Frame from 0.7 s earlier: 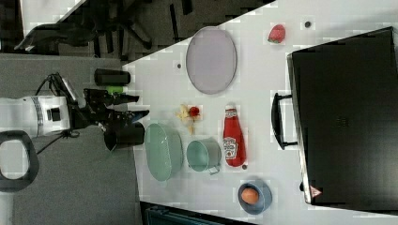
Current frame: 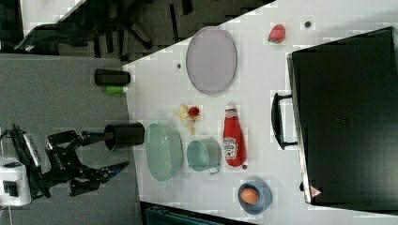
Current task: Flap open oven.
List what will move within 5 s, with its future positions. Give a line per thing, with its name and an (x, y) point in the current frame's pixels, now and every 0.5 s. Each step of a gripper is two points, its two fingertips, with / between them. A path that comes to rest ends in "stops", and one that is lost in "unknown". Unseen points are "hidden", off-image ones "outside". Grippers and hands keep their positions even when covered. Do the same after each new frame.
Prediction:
oven door with black handle: (294, 119) (294, 119) (294, 119) (294, 119) (294, 119) (294, 119) (294, 119) (294, 119) (288, 119) (282, 119) (280, 119)
black two-finger gripper: (113, 135)/(129, 163) (138, 140)/(149, 158) (164, 144)/(169, 152) (198, 139)/(204, 143) (243, 133)/(251, 136) (265, 127)/(272, 130) (276, 127)/(284, 129) (287, 127)/(296, 128) (277, 124)/(285, 126) (267, 121)/(272, 123) (262, 121)/(267, 123)

